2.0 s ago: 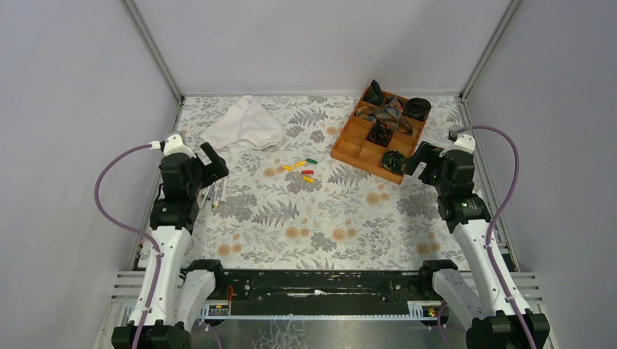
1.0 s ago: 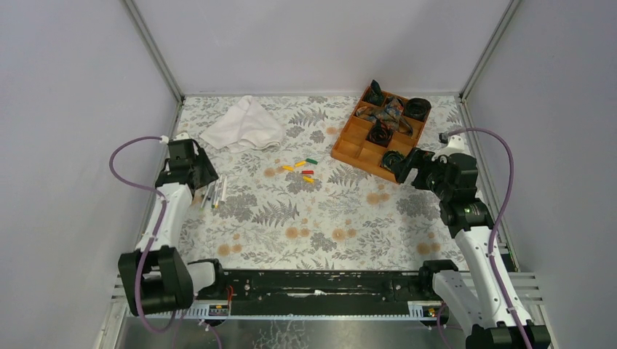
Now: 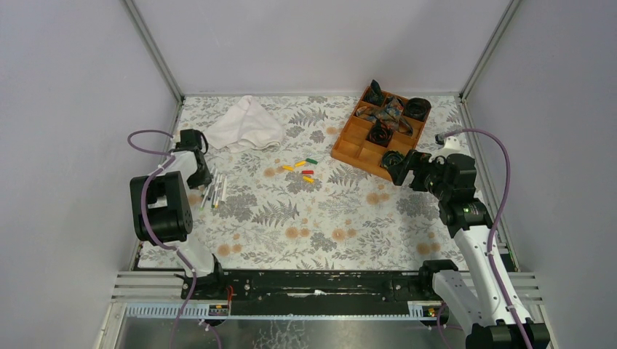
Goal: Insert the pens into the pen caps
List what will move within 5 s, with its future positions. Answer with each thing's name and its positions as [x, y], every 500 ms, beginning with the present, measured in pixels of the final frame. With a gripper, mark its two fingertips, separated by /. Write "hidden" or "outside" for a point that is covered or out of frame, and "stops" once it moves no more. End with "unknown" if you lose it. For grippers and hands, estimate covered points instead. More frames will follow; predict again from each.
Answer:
white pen: [205, 196] [206, 195] [206, 194] [206, 192] [206, 189] [207, 188] hidden [310, 198] [317, 212] stops
robot's left gripper: [196, 187]/[202, 185] [196, 186]/[201, 184] [197, 186]/[203, 184] [200, 188]/[206, 185] [203, 185]/[204, 185] [204, 181]/[206, 181] [257, 173]/[259, 173] [307, 209]/[308, 209] [315, 217]/[316, 218] [315, 219]/[316, 220] [313, 216]/[320, 223]
robot's right gripper: [389, 168]/[413, 171] [388, 169]/[412, 172] [388, 170]/[411, 173] [387, 170]/[410, 173] [387, 170]/[410, 173] [386, 171]/[409, 174] [380, 179]/[400, 183] [355, 184]/[369, 190] [330, 193]/[339, 196] [328, 194]/[331, 195] [327, 195]/[327, 195]

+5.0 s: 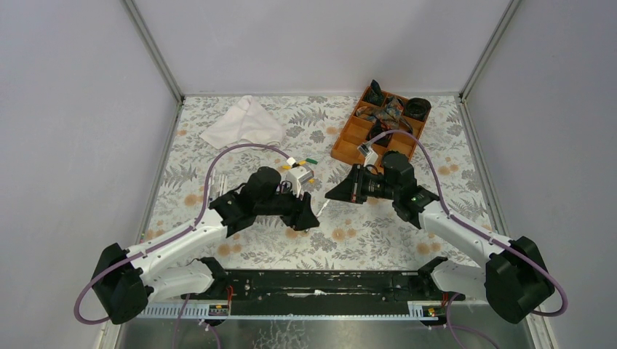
white pen: [316, 215] [314, 212] [304, 194] [263, 157] [252, 148] stops
yellow pen cap: [308, 179] hidden [308, 179] [308, 179] [308, 179] hidden hidden hidden [313, 201] [323, 210] [332, 219]
robot's left gripper: [313, 216]/[320, 223] [315, 220]/[318, 223] [311, 210]/[312, 211] [264, 164]/[265, 164] [258, 163]/[260, 163] stops
robot's right gripper: [326, 195]/[326, 195] [324, 193]/[324, 193] [322, 192]/[333, 192] [321, 188]/[334, 186] [314, 179]/[325, 175] [308, 181]/[317, 177] [308, 186]/[316, 180] [308, 182]/[312, 179] [311, 194]/[313, 192] [330, 217]/[331, 216] [334, 224]/[339, 220]

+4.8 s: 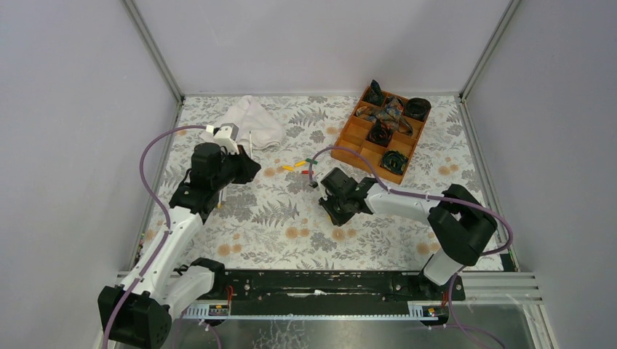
robot's right gripper: [334, 222]/[336, 220] [331, 223]/[340, 216] [325, 230]/[336, 223] [320, 234]/[332, 227] [322, 234]/[335, 227] [324, 231]/[339, 224] [322, 227]/[339, 218] [316, 220]/[333, 212] [316, 217]/[331, 209] [323, 212]/[331, 208] [329, 209]/[334, 206]

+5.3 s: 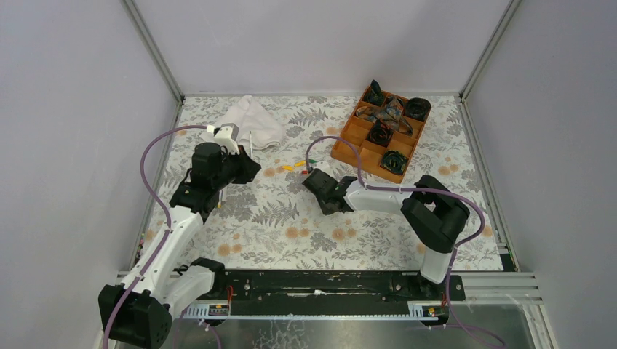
white pen: [252, 149] [269, 163] [290, 181] [309, 197] [318, 205] stops
robot's left gripper: [258, 165]/[260, 165] [266, 169]/[268, 169] [313, 211]/[314, 211] [323, 218]/[324, 219] stops
robot's right gripper: [329, 207]/[332, 205] [333, 208]/[335, 207] [329, 193]/[331, 193] [326, 177]/[328, 177] [324, 171]/[326, 171] [325, 169]/[327, 169] [323, 169]/[326, 169] [323, 171]/[325, 171] [322, 174]/[324, 174] [321, 175]/[323, 175] [319, 178]/[321, 178]

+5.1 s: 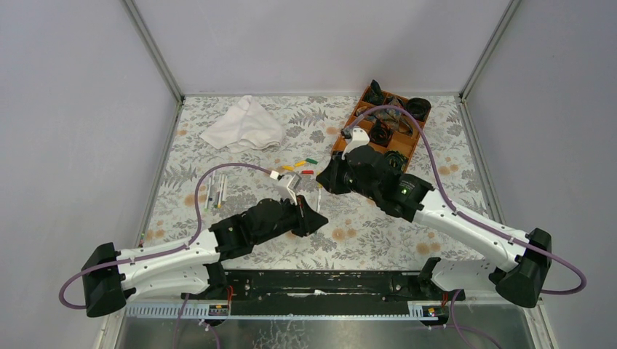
white pen: [318, 204] [316, 202] [314, 198] [309, 186] [303, 174] [302, 180] [304, 190] [301, 194] [297, 199] [297, 220] [335, 215]
yellow pen cap: [319, 184] [317, 182] [315, 182] [311, 170] [306, 157] [306, 164] [308, 175] [306, 179] [302, 184] [301, 204] hidden
robot's left gripper: [326, 218]/[327, 219] [324, 213]/[325, 214] [321, 207]/[323, 207] [320, 206]/[321, 206] [316, 194]/[317, 195] [312, 196]/[313, 197] [312, 204]/[312, 205] [312, 204]/[312, 205] [306, 210]/[306, 211] [302, 216]/[302, 217] [264, 159]/[287, 164]
robot's right gripper: [318, 177]/[320, 177] [316, 175]/[318, 175] [315, 174]/[317, 174] [315, 173]/[317, 173] [316, 180]/[339, 174] [314, 169]/[331, 158] [305, 172]/[312, 163] [304, 172]/[305, 170] [298, 182]/[299, 180] [296, 188]/[297, 187] [339, 172]/[343, 171]

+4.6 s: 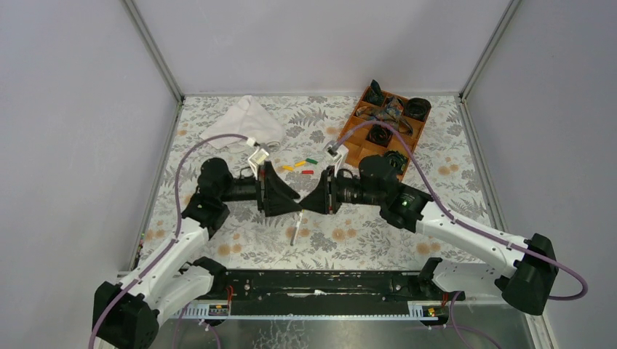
white pen: [297, 228] [349, 210] [376, 199] [372, 205] [387, 199] hidden hidden hidden hidden hidden [388, 199]
yellow pen cap: [301, 211] hidden hidden [364, 194] hidden hidden hidden hidden hidden hidden hidden
white pen: hidden hidden hidden hidden [208, 193] [208, 193] [208, 193] [208, 193] [208, 192] [206, 188] [255, 177]
robot's left gripper: [301, 195]/[303, 205] [252, 163]/[275, 162] [223, 169]/[242, 163] [219, 176]/[241, 168] [211, 180]/[221, 175] [204, 187]/[209, 184] [203, 194]/[207, 192] [203, 196]/[206, 194] [203, 195]/[206, 194] [201, 192]/[203, 191] [255, 173]/[256, 173]
robot's right gripper: [299, 203]/[301, 201] [352, 173]/[356, 171] [369, 183]/[372, 181] [354, 188]/[363, 182] [344, 175]/[362, 168] [344, 191]/[361, 184] [343, 195]/[359, 188] [342, 195]/[358, 188] [341, 196]/[357, 189] [339, 197]/[355, 191] [333, 194]/[350, 189]

